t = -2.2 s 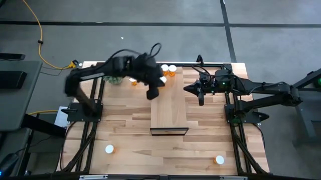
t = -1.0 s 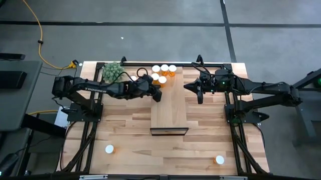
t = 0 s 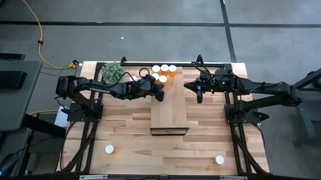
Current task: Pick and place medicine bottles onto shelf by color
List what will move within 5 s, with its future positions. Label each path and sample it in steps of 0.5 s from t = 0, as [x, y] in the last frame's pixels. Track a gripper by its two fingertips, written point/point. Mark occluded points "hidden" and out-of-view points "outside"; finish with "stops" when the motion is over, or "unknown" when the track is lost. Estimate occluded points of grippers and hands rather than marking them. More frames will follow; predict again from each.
robot's left gripper: [164, 86]/[164, 86] [163, 81]/[163, 81] [161, 90]/[161, 90] [156, 84]/[156, 84] [155, 82]/[155, 82] [147, 80]/[147, 80] [132, 83]/[132, 83] [133, 83]/[133, 87] [133, 84]/[133, 89] [133, 86]/[133, 86] [133, 86]/[133, 86]

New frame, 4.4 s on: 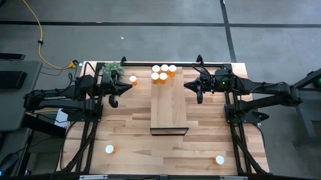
orange bottle with white cap: [219, 160] [219, 160] [219, 160] [219, 160] [219, 160] hidden hidden hidden [211, 149] [190, 109] [174, 92]
robot's left gripper: [133, 86]/[133, 86] [133, 86]/[133, 86] [133, 85]/[133, 85] [133, 85]/[133, 85] [133, 85]/[133, 85] [133, 85]/[133, 85] [133, 85]/[133, 85] [133, 85]/[133, 85] [133, 85]/[133, 85] [134, 85]/[134, 85] [150, 84]/[150, 84]
robot's right gripper: [184, 85]/[184, 85] [185, 89]/[186, 84] [189, 95]/[192, 85] [213, 134]/[221, 128] [215, 155]/[227, 151] [212, 162]/[224, 158] [215, 163]/[224, 160] [217, 161]/[223, 159] [215, 155]/[219, 153] [196, 108]/[200, 104] [175, 95]/[176, 88]

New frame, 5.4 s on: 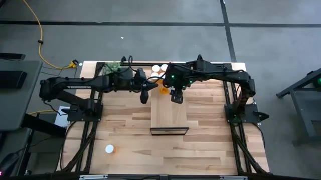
orange bottle with white cap: [165, 90] [164, 89] [168, 87] [173, 84] [173, 80] stops
robot's left gripper: [158, 85]/[158, 85] [161, 89]/[161, 89] [163, 91]/[163, 91] [142, 79]/[142, 79] [134, 71]/[134, 71] stops
robot's right gripper: [171, 94]/[172, 87] [168, 94]/[168, 87] [166, 93]/[166, 86] [176, 88]/[177, 82] [172, 81]/[175, 76] [170, 82]/[173, 76] [169, 81]/[172, 76] [170, 81]/[173, 75] [168, 81]/[173, 74] [173, 82]/[177, 73] [182, 84]/[186, 78]

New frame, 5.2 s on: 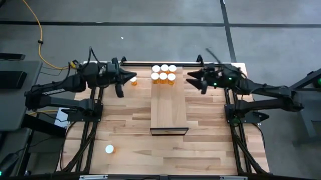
robot's left gripper: [137, 74]/[137, 74] [134, 76]/[134, 76] [132, 79]/[132, 79] [132, 79]/[132, 79] [134, 73]/[135, 78] [129, 65]/[135, 74] [128, 72]/[134, 79] [130, 74]/[136, 81] [130, 76]/[136, 84] stops
robot's right gripper: [185, 80]/[187, 75] [189, 77]/[190, 70] [188, 82]/[188, 81] [188, 84]/[188, 84] [188, 86]/[188, 86] stops

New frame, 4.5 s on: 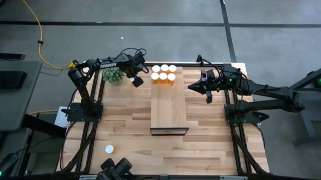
orange bottle with white cap: [133, 80] [133, 77] [132, 74] [137, 80] [145, 91] [158, 89] hidden hidden hidden hidden hidden
robot's left gripper: [132, 76]/[137, 82] [132, 77]/[136, 81] [131, 76]/[135, 81] [128, 75]/[131, 80] [144, 84]/[144, 92] [156, 84]/[157, 91] [153, 83]/[154, 90] [155, 82]/[156, 89] [156, 82]/[156, 89] [156, 82]/[156, 90] [158, 79]/[159, 88]

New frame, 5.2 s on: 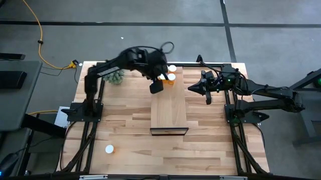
robot's left gripper: [160, 76]/[162, 85] [159, 71]/[161, 80] [142, 81]/[142, 89] [140, 87]/[139, 96] [140, 86]/[139, 94] [138, 103]/[136, 112] [118, 137]/[115, 145] [111, 142]/[108, 154] stops

